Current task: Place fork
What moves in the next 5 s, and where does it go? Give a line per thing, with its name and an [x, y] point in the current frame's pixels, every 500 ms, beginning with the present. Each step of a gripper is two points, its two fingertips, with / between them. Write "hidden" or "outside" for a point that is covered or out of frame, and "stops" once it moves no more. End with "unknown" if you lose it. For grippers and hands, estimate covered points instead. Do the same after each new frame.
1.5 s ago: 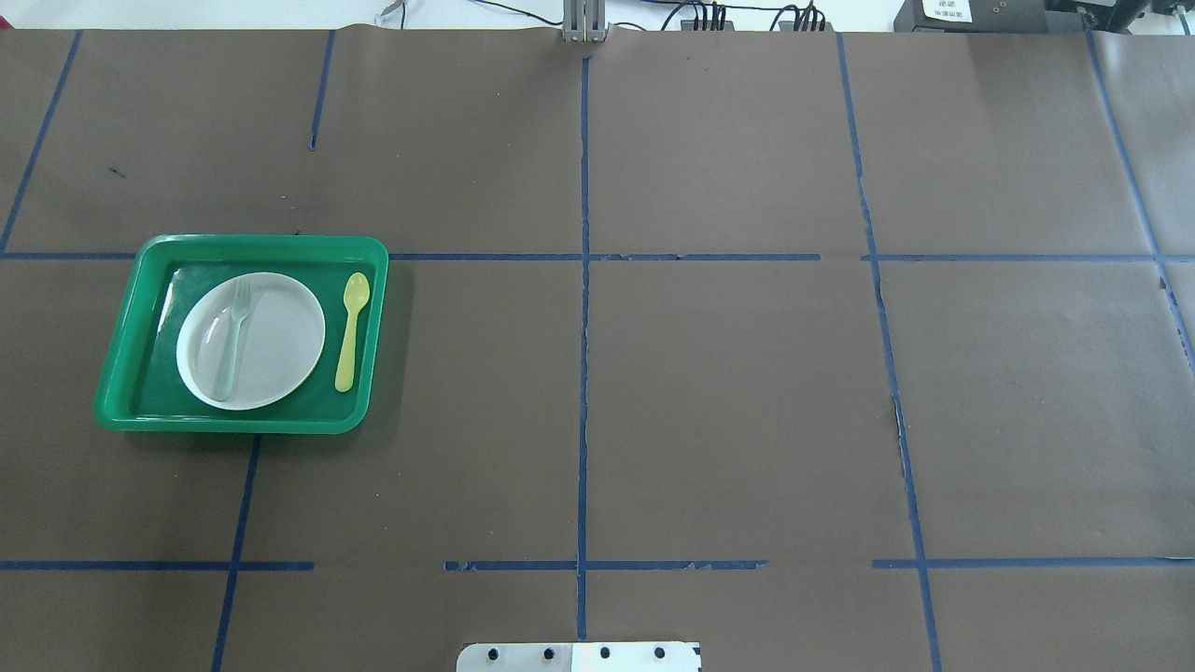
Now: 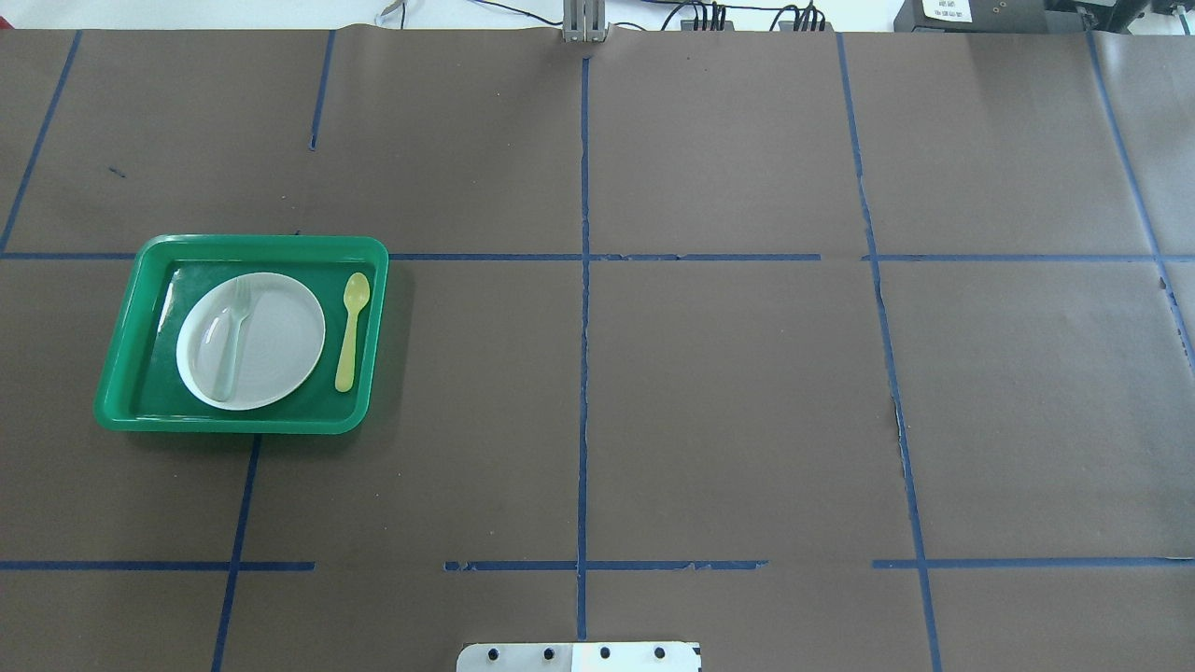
pale translucent plastic fork: [235, 338] [235, 338] [235, 338] [235, 338] [235, 338] [235, 338] [234, 338] [232, 336] [204, 307] [161, 307] [158, 315]
robot's left gripper: outside [68, 276]/[142, 285] [157, 314]/[224, 319] [186, 342]/[250, 348] [192, 350]/[254, 356] [196, 355]/[254, 361] [212, 360]/[243, 363] [223, 361]/[238, 362] [207, 338]/[222, 338] [148, 329]/[164, 329] [140, 339]/[155, 340]

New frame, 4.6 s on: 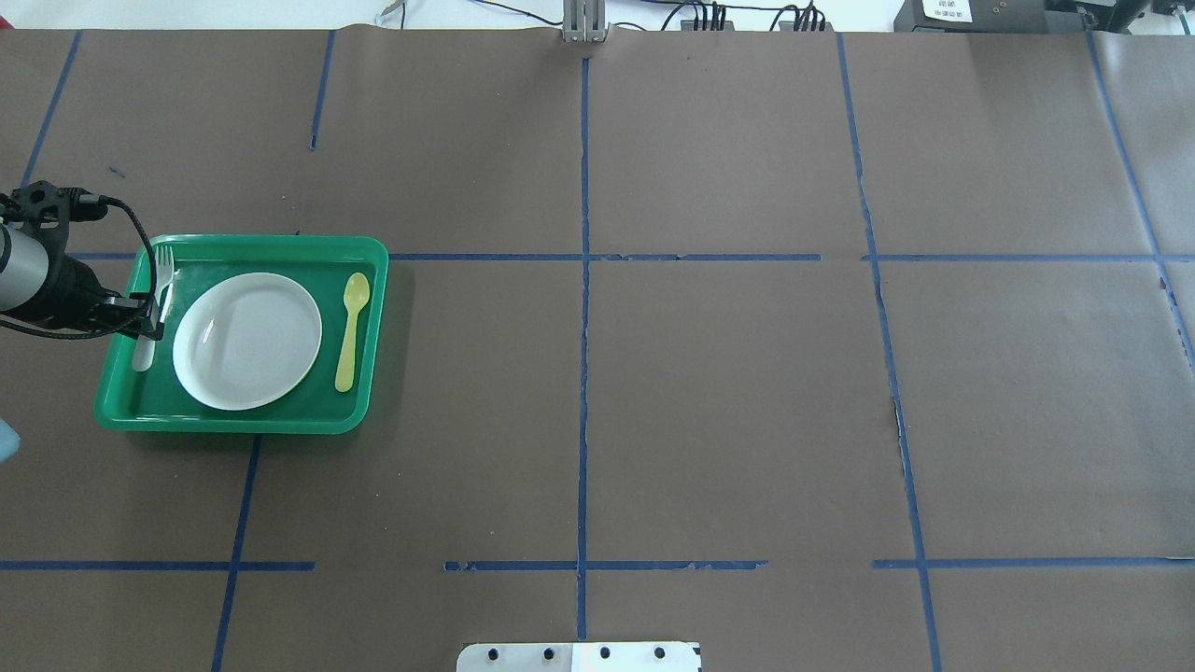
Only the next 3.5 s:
pale translucent plastic fork: [153, 308] [159, 316] [165, 324] stops
robot's left gripper: [144, 331]/[160, 331] [141, 341]/[156, 342] [143, 347]/[159, 348] [80, 324]/[145, 323] outside/[29, 303] outside outside outside

